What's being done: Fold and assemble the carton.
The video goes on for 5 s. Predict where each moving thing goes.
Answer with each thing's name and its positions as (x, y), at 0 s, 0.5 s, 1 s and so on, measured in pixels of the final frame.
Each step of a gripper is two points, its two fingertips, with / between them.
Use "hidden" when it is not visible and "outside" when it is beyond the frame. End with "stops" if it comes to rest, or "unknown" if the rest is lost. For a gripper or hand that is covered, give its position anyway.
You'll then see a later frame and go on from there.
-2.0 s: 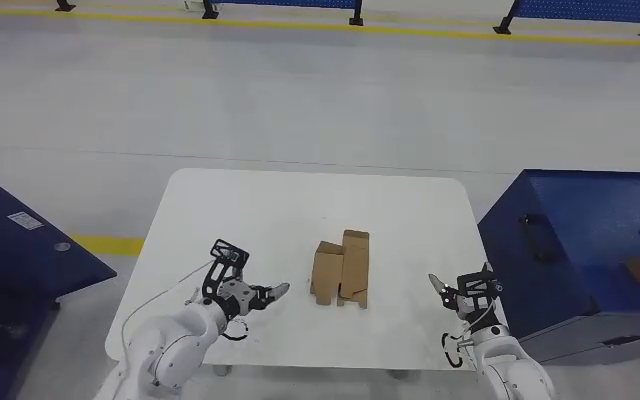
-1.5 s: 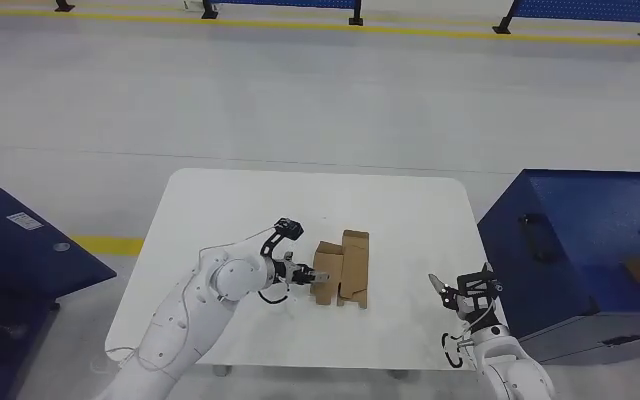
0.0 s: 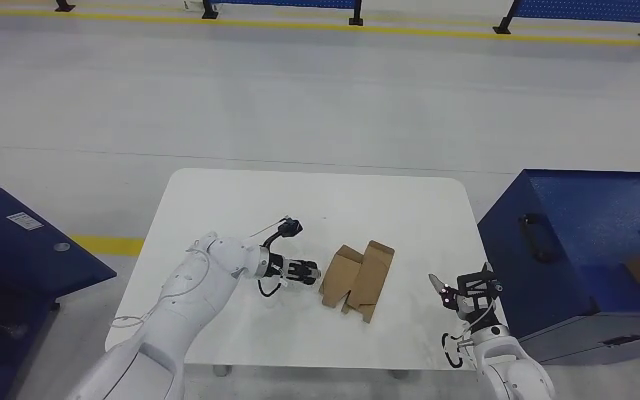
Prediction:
brown cardboard carton: (358, 280) (358, 280) (358, 280) (358, 280) (361, 281) (363, 267) (365, 253) (358, 251) (350, 252) (351, 260) (355, 260)
robot's left gripper: (319, 272)/(323, 273) (309, 267)/(335, 267) (320, 273)/(337, 272) (320, 273)/(335, 272) (330, 283)/(340, 282) (338, 273)/(338, 273) (337, 261)/(337, 261) (331, 250)/(331, 250) (312, 267)/(312, 267) (312, 277)/(312, 276) (277, 259)/(265, 243)
robot's right gripper: (427, 275)/(485, 264) (427, 275)/(485, 264) (427, 275)/(485, 264) (427, 275)/(485, 264) (427, 275)/(485, 264) (420, 276)/(471, 261) (407, 277)/(428, 266) (407, 249)/(415, 265) (375, 248)/(370, 270) (359, 260)/(359, 261) (368, 259)/(368, 260)

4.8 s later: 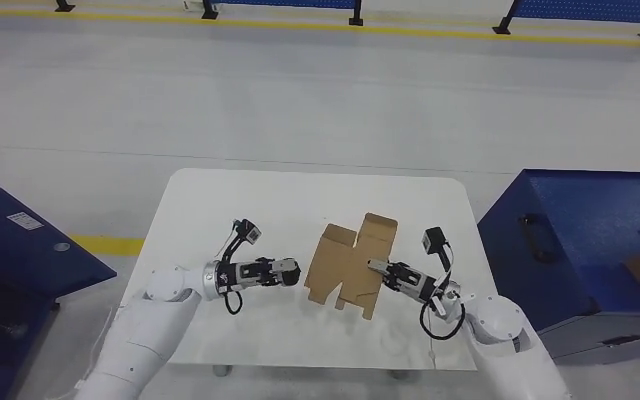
brown cardboard carton: (352, 265) (359, 252) (372, 241) (374, 226) (367, 207) (338, 232) (403, 168) (375, 205) (336, 218) (374, 200) (467, 183)
robot's left gripper: (300, 269)/(295, 261) (270, 257)/(258, 238) stops
robot's right gripper: (367, 260)/(367, 260) (368, 259)/(368, 260) (413, 219)/(413, 219) (404, 238)/(404, 238) (390, 214)/(389, 215) (337, 262)/(337, 263) (387, 195)/(387, 196) (407, 201)/(406, 201) (360, 222)/(359, 222) (391, 207)/(391, 207) (466, 194)/(467, 193)

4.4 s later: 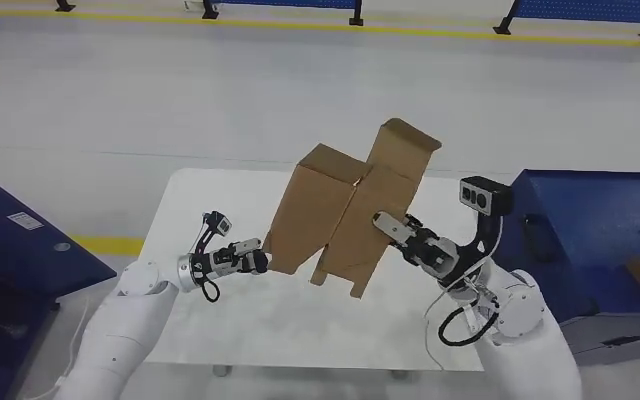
brown cardboard carton: (347, 206) (484, 178) (397, 205) (359, 215) (354, 213) (436, 186) (308, 265) (324, 260) (341, 255) (354, 250) (367, 244)
robot's right gripper: (374, 214)/(374, 213) (469, 195)/(470, 193) (403, 195)/(404, 195) (364, 245)/(364, 245) (364, 223)/(364, 223) (423, 205)/(424, 203) (338, 266)/(337, 265) (337, 272)/(336, 271) (348, 265)/(347, 264) (367, 227)/(366, 228) (335, 256)/(335, 257)

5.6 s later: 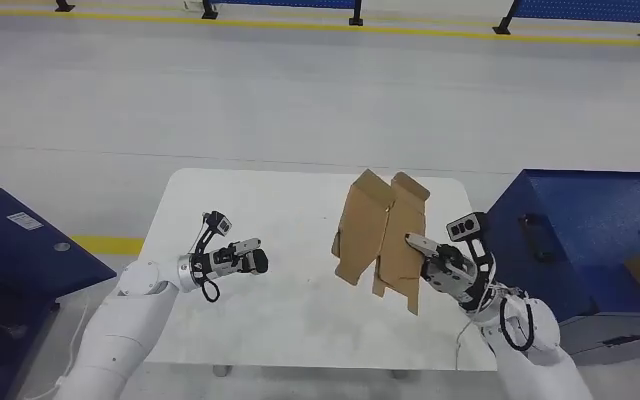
brown cardboard carton: (383, 238) (384, 237) (384, 237) (379, 237) (351, 248) (341, 263) (330, 278) (324, 290) (323, 299) (328, 286) (334, 272)
robot's left gripper: (270, 257)/(258, 238) (270, 257)/(257, 238) (270, 257)/(257, 238) (270, 257)/(258, 238) (276, 262)/(268, 241) (303, 282)/(301, 263) (309, 281)/(308, 280) (302, 290)/(302, 290) (303, 294)/(303, 294) (292, 276)/(290, 269) (280, 264)/(274, 261)
robot's right gripper: (405, 233)/(404, 233) (407, 231)/(406, 232) (407, 231)/(406, 232) (405, 225)/(405, 225) (362, 247)/(362, 248) (348, 270)/(348, 270) (347, 277)/(347, 277) (388, 232)/(366, 275) (363, 246)/(356, 269) (376, 235)/(376, 235) (385, 227)/(384, 227)

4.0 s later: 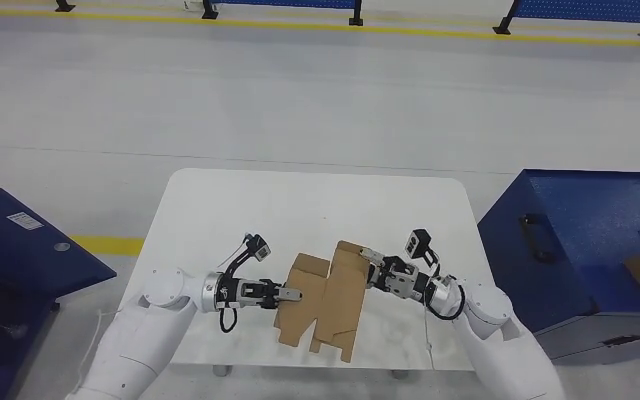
brown cardboard carton: (323, 299) (328, 286) (334, 272) (327, 268) (319, 270) (314, 275) (324, 273) (321, 282) (320, 284) (319, 276) (319, 269)
robot's left gripper: (303, 294)/(303, 294) (292, 276)/(290, 269) (280, 264)/(274, 261) (257, 243)/(289, 293) (271, 265)/(290, 326) (273, 261)/(295, 321) (297, 288)/(307, 360) (311, 303)/(316, 380) (312, 299)/(318, 373) (309, 297)/(318, 369) (294, 279)/(308, 347)
robot's right gripper: (363, 246)/(356, 269) (376, 235)/(376, 235) (385, 227)/(384, 227) (354, 240)/(353, 240) (344, 242)/(344, 242) (340, 246)/(340, 246) (342, 241)/(342, 241) (322, 260)/(322, 260) (320, 265)/(320, 265) (323, 262)/(323, 262) (344, 236)/(344, 236)

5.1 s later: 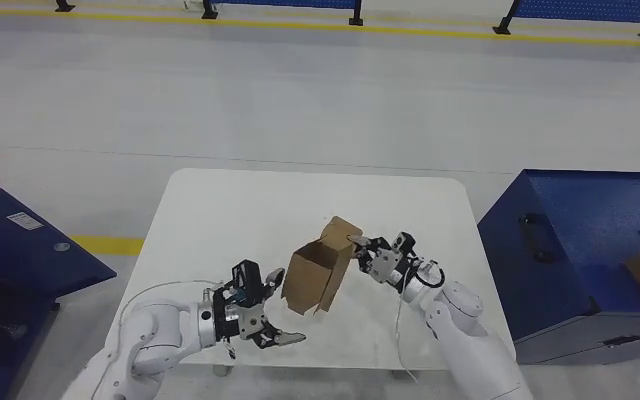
brown cardboard carton: (319, 267) (330, 252) (341, 237) (324, 248) (319, 254) (317, 255) (310, 251) (327, 277) (322, 278) (334, 300) (339, 302)
robot's left gripper: (288, 271)/(305, 341) (269, 249)/(297, 320) (249, 238)/(301, 290) (256, 234)/(314, 282) (259, 230)/(313, 274) (271, 230)/(312, 263) (295, 247)/(295, 247) (304, 262)/(305, 262) (297, 256)/(297, 257) (305, 274)/(305, 273) (310, 280)/(310, 279)
robot's right gripper: (347, 233)/(347, 233) (339, 240)/(339, 241) (344, 233)/(344, 233) (336, 239)/(335, 239) (333, 242)/(332, 243) (333, 242)/(333, 243) (345, 234)/(333, 250) (419, 199)/(371, 253) (448, 192)/(389, 246) (458, 226)/(395, 273) (422, 263)/(377, 308)

